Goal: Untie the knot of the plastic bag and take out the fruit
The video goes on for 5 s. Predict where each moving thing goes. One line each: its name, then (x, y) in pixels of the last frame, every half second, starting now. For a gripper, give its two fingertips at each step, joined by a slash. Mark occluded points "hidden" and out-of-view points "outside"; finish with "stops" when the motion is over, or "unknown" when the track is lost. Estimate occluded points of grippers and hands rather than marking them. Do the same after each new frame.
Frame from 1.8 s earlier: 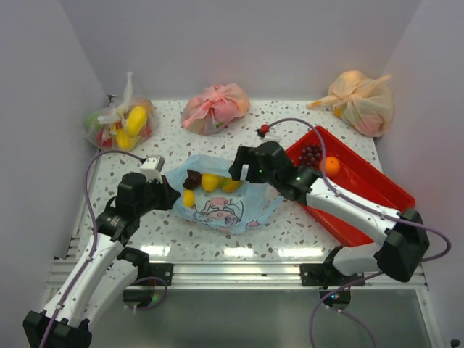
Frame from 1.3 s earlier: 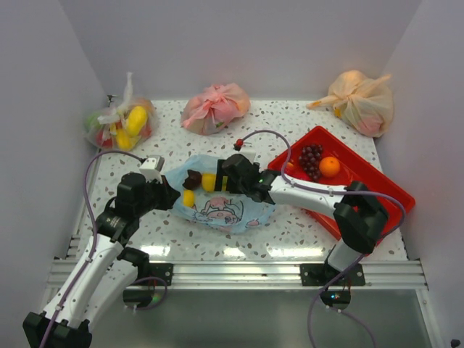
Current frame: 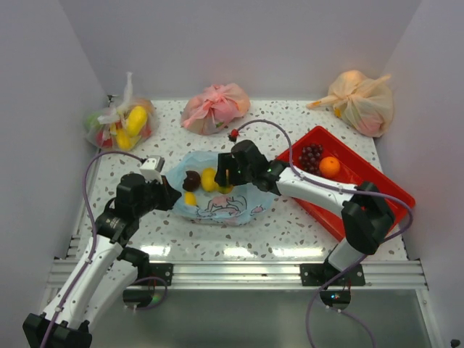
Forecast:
yellow-green mango: (226, 181) (227, 163) (306, 173) (322, 187) (322, 191) hidden (323, 191) (323, 191) hidden (323, 191) (323, 191)
yellow lemon: (210, 180) (210, 180) (210, 180) (210, 180) (210, 180) (210, 180) (208, 179) (206, 178) (215, 174) (284, 155) (327, 162)
robot's right gripper: (216, 179)/(232, 176) (224, 165)/(236, 156) (311, 157)/(328, 163) (317, 176)/(336, 188) (292, 157)/(315, 162) (212, 175)/(230, 167) (199, 177)/(218, 173) (199, 176)/(213, 173) (208, 175)/(223, 170) (271, 139)/(289, 138) (340, 159)/(355, 170)

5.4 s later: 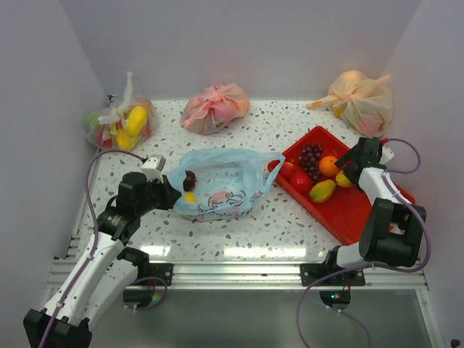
light blue plastic bag: (220, 184) (224, 186) stops
yellow lemon: (188, 199) (218, 193) (248, 188) (246, 192) (243, 196) (245, 181) (291, 175) (344, 190) (351, 211) (357, 232) (356, 236)
dark red apple: (188, 181) (213, 174) (237, 168) hidden hidden (238, 167) (238, 167) (238, 167) (238, 167) (238, 167) hidden
robot's left gripper: (180, 193)/(180, 193) (198, 164)/(198, 164) (189, 199)/(189, 199) (188, 201)/(188, 201) (189, 201)/(189, 201) (189, 201)/(189, 201) (188, 201)/(188, 201) (188, 200)/(188, 200) (188, 200)/(188, 200) (188, 200)/(188, 200) (190, 197)/(190, 197)
robot's right gripper: (341, 167)/(357, 184) (337, 147)/(357, 163) (252, 160)/(275, 155) (223, 187)/(244, 176) (229, 198)/(248, 187) (229, 184)/(243, 176) (305, 142)/(324, 144) (340, 179)/(355, 191) (317, 166)/(340, 176) (225, 178)/(245, 167) (224, 171)/(248, 173)

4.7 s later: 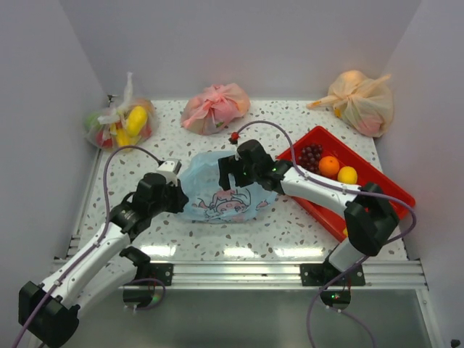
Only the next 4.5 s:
light blue plastic bag: (228, 187) (228, 185) (228, 182) (227, 181) (224, 179) (224, 182) (223, 186) (220, 189) stops
dark red apple: hidden hidden hidden (225, 164) (215, 168) hidden (344, 199) (356, 208) (360, 211) (360, 211)
robot's left gripper: (188, 198)/(188, 198) (193, 195)/(193, 195) (198, 196)/(198, 196) (195, 195)/(195, 195) (188, 192)/(188, 192) (187, 192)/(187, 192) (186, 201)/(186, 201) (171, 200)/(190, 199) (134, 184)/(159, 180) (90, 190)/(116, 178)
robot's right gripper: (220, 182)/(242, 176) (226, 168)/(249, 173) (228, 161)/(244, 167) (220, 165)/(236, 165) (218, 175)/(230, 167) (314, 160)/(332, 165) (331, 186)/(353, 201) (340, 156)/(365, 172) (348, 159)/(379, 168) (358, 178)/(391, 186)

